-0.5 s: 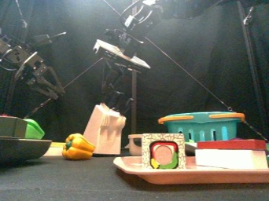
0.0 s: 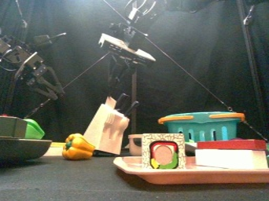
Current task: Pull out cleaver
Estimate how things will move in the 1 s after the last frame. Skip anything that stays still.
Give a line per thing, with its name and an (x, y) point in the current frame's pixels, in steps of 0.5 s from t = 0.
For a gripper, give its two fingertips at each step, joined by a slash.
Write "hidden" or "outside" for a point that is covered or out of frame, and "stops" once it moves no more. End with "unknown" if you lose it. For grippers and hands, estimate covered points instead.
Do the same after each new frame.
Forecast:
toy cleaver with black handle: (107, 105) (107, 94) (113, 83)
right gripper: (109, 86)/(113, 87) (110, 75)/(114, 76) (116, 63)/(121, 63)

